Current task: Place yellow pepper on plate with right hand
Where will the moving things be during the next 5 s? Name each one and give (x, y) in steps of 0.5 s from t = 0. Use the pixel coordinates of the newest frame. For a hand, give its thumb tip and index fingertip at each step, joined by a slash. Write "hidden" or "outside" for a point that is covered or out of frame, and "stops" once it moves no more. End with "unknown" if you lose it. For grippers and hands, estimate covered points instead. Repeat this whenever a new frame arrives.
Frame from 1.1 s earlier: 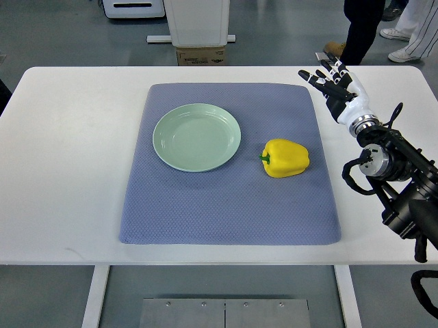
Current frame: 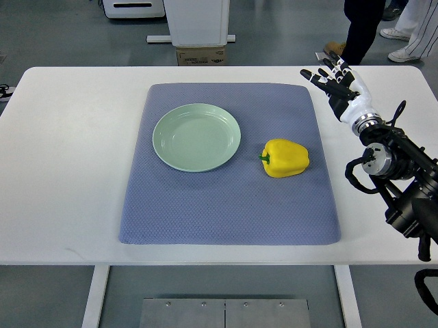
yellow bell pepper: (285, 158) (285, 158) (285, 158) (285, 158) (285, 158) (285, 158) (285, 158) (285, 158) (285, 158) (285, 156) (281, 146)
five-fingered robot hand: (301, 71)/(331, 51) (302, 72)/(331, 52) (301, 68)/(330, 47) (292, 75)/(320, 49) (284, 90)/(307, 52) (275, 127)/(282, 72) (266, 157)/(259, 98) (270, 164)/(261, 110) (273, 170)/(263, 122) (273, 172)/(261, 134) (268, 159)/(260, 128)

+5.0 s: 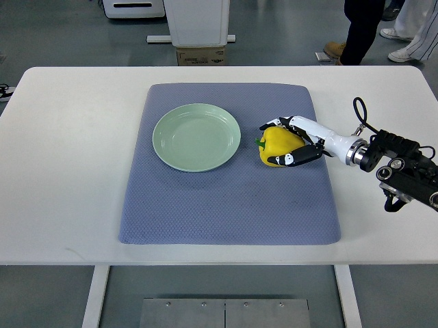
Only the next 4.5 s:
yellow bell pepper: (282, 146) (253, 111) (211, 112) (214, 122) (214, 140) stops
five-fingered robot hand: (268, 160)/(260, 128) (237, 124)/(232, 91) (194, 125)/(190, 92) (197, 135)/(192, 103) (198, 154)/(193, 118) (206, 151)/(203, 98) (226, 115)/(237, 65) (262, 80)/(287, 42) (293, 73)/(326, 49) (300, 72)/(333, 54)

